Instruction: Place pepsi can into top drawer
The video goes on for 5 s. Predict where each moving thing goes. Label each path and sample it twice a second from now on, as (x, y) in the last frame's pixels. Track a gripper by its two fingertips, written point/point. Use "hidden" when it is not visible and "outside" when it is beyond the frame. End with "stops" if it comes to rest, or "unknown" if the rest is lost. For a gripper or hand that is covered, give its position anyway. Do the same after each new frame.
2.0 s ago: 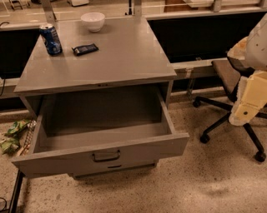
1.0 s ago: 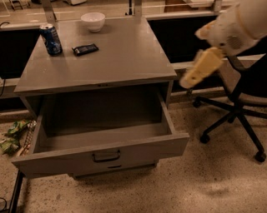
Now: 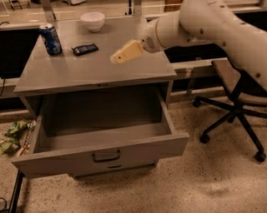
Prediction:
blue pepsi can: (51, 40) (51, 40) (51, 40) (51, 40) (51, 40) (51, 40) (51, 40) (51, 40) (51, 39) (54, 36) (59, 32)
yellow two-finger robot gripper: (112, 60)/(138, 27) (105, 54)/(133, 27) (91, 56)/(119, 31) (75, 57)/(103, 32) (65, 55)/(95, 30) (56, 53)/(86, 28) (48, 52)/(76, 29) (42, 49)/(68, 28) (36, 35)/(54, 22) (40, 30)/(50, 21) (45, 26)/(55, 17)

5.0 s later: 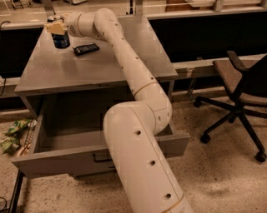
blue pepsi can: (59, 32) (63, 32) (70, 36) (75, 48) (80, 58) (83, 65) (82, 67) (82, 80) (81, 102) (81, 112) (79, 120)
yellow two-finger robot gripper: (45, 26)/(55, 17) (48, 26)/(58, 16) (55, 30)/(66, 19) (61, 42)/(73, 30) (65, 52)/(76, 39) (68, 59)/(79, 46) (67, 62)/(78, 47) (66, 76)/(75, 61) (64, 99)/(72, 83) (66, 112)/(72, 94) (64, 121)/(70, 104)

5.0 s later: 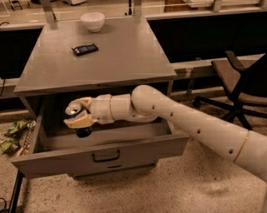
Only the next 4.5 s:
blue pepsi can: (79, 120) (78, 127) (81, 130) (81, 131) (83, 130) (84, 130) (86, 129) (84, 132) (85, 131) (86, 130)
yellow two-finger robot gripper: (64, 121)/(70, 104) (64, 130)/(68, 112) (68, 134)/(71, 116) (69, 135)/(71, 117) (72, 140)/(77, 110) (76, 137)/(81, 106) (78, 116)/(78, 112) (78, 111)/(79, 106) (85, 99)/(86, 95) (91, 92)/(91, 88)

